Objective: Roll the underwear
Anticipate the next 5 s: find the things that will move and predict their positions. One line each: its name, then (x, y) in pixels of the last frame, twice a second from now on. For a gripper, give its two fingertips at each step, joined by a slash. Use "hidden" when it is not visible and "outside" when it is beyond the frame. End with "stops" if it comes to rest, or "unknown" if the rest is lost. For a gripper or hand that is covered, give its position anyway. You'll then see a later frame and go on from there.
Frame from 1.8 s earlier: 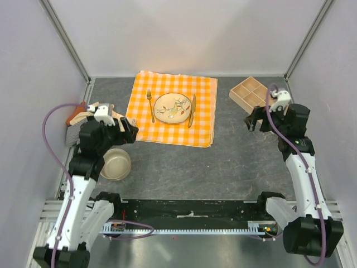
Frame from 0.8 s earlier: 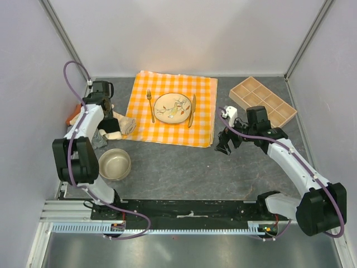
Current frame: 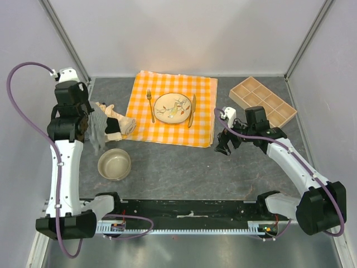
grey striped underwear: (96, 127) (148, 132) (185, 162) (194, 173) (192, 173) (191, 172) (189, 172) (187, 171) (183, 170) (180, 168) (181, 159)
robot's left gripper: (81, 104)/(81, 104) (145, 107)/(145, 107) (191, 137)/(191, 137) (155, 144)/(167, 143) (150, 157)/(161, 156) (151, 159)/(162, 158) (157, 162)/(166, 163) (160, 169)/(168, 170) (161, 169)/(168, 171) (161, 170)/(168, 172) (159, 167)/(165, 170)
robot's right gripper: (215, 149)/(223, 135) (216, 155)/(220, 138) (224, 149)/(230, 133) (218, 175)/(214, 155) (220, 191)/(211, 180) (214, 184)/(214, 184) (200, 174)/(200, 174) (203, 182)/(202, 178) (192, 175)/(192, 175) (188, 175)/(188, 175) (174, 148)/(174, 148)

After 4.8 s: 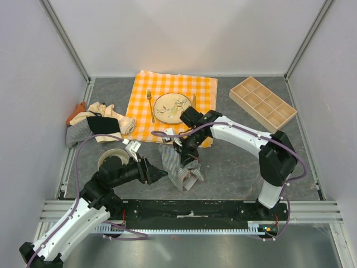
grey striped underwear: (180, 167) (182, 146) (188, 137) (196, 130) (207, 135) (220, 144) (226, 154) (200, 173) (194, 170) (194, 170) (197, 171)
robot's left gripper: (161, 169)/(167, 172) (160, 161)/(167, 165) (181, 160)/(191, 166) (184, 148)/(198, 154) (195, 147)/(201, 149) (197, 152)/(197, 152) (203, 176)/(203, 176) (171, 183)/(171, 183) (165, 168)/(172, 168) (163, 175)/(171, 174) (171, 184)/(171, 184)
robot's right gripper: (181, 166)/(181, 166) (178, 120)/(178, 120) (186, 100)/(186, 100) (193, 100)/(193, 100) (197, 103)/(197, 103) (213, 111)/(213, 111) (244, 117)/(244, 117) (193, 137)/(196, 133) (204, 148)/(207, 139) (203, 162)/(207, 155) (208, 159)/(208, 159)

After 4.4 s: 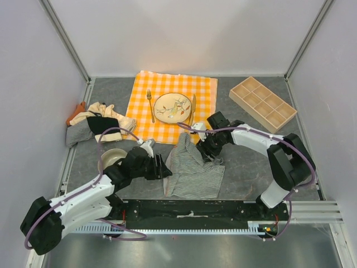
grey striped underwear: (194, 170) (197, 171) (200, 171) (201, 171) (201, 171) (202, 170) (202, 169) (203, 168) (204, 168) (201, 164) (199, 153)
robot's left gripper: (163, 174)/(171, 173) (170, 183)/(170, 183) (173, 186)/(175, 186) (169, 173)/(175, 174) (168, 174)/(175, 175) (170, 160)/(178, 160) (177, 138)/(185, 140) (181, 136)/(187, 139) (186, 140)/(186, 140) (178, 132)/(178, 132) (171, 122)/(171, 122)
robot's right gripper: (204, 161)/(208, 154) (207, 159)/(207, 159) (217, 147)/(221, 142) (211, 152)/(215, 147) (212, 148)/(212, 148) (214, 140)/(214, 140) (221, 138)/(221, 138) (225, 137)/(225, 137) (225, 137)/(225, 137) (222, 137)/(222, 137) (214, 116)/(214, 116)

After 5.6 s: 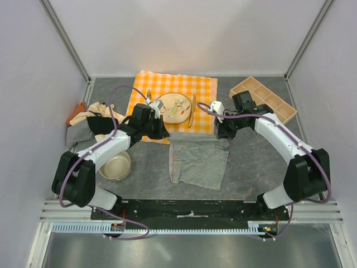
grey striped underwear: (199, 160) (197, 166) (196, 169) (196, 169) (197, 168) (198, 167) (198, 166) (199, 166) (202, 166) (206, 167) (206, 167)
robot's left gripper: (169, 135)/(169, 135) (173, 160)/(173, 160) (170, 170)/(170, 170) (166, 172)/(171, 172) (174, 166)/(176, 166) (170, 164)/(176, 164) (165, 145)/(175, 154) (179, 161)/(187, 175) (183, 179)/(186, 196) (191, 188)/(192, 197) (192, 189)/(192, 189)
robot's right gripper: (217, 137)/(217, 137) (216, 165)/(216, 165) (217, 172)/(217, 172) (220, 184)/(219, 179) (215, 163)/(215, 163) (216, 158)/(217, 154) (216, 189)/(210, 175) (217, 183)/(214, 178) (223, 180)/(223, 180) (227, 183)/(227, 183) (228, 182)/(228, 182)

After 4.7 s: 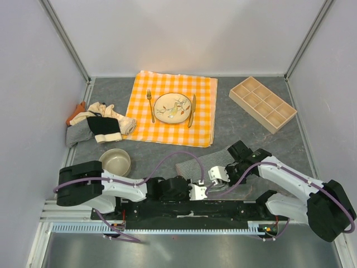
grey striped underwear: (207, 168) (206, 166) (206, 162) (207, 156) (208, 154) stops
robot's left gripper: (194, 191)/(194, 191) (190, 186)/(190, 186) (185, 174)/(185, 174) (185, 158)/(185, 158) (187, 151)/(187, 151) (186, 147)/(186, 147) (184, 144)/(185, 145) (183, 144)/(185, 145) (181, 143)/(185, 145) (172, 138)/(182, 142) (175, 150)/(184, 153)
robot's right gripper: (229, 183)/(229, 183) (227, 178)/(227, 178) (223, 165)/(223, 165) (223, 154)/(223, 154) (224, 151)/(224, 150) (223, 145)/(223, 144) (220, 150)/(220, 149) (220, 157)/(220, 156) (223, 147)/(224, 145) (223, 142)/(225, 138) (219, 147)/(221, 142)

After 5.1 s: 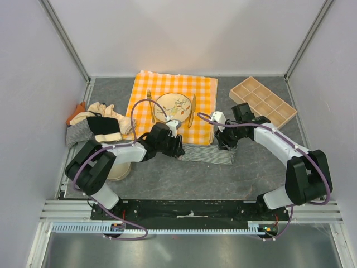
grey striped underwear: (207, 154) (201, 163) (202, 173) (202, 178) (202, 178) (198, 175) (187, 164) (180, 158) stops
robot's left gripper: (177, 150)/(184, 152) (175, 171)/(175, 171) (169, 184)/(177, 184) (189, 161)/(200, 169) (212, 166)/(217, 172) (205, 162)/(205, 162) (192, 150)/(192, 150) (182, 141)/(182, 141) (160, 130)/(172, 131) (131, 135)/(147, 136) (125, 139)/(141, 140)
robot's right gripper: (219, 148)/(221, 143) (219, 150)/(221, 145) (219, 151)/(221, 146) (230, 144)/(234, 138) (235, 145)/(239, 140) (235, 146)/(238, 141) (235, 147)/(238, 141) (229, 150)/(232, 143) (198, 177)/(195, 163) (177, 188)/(174, 175) (174, 184)/(173, 177)

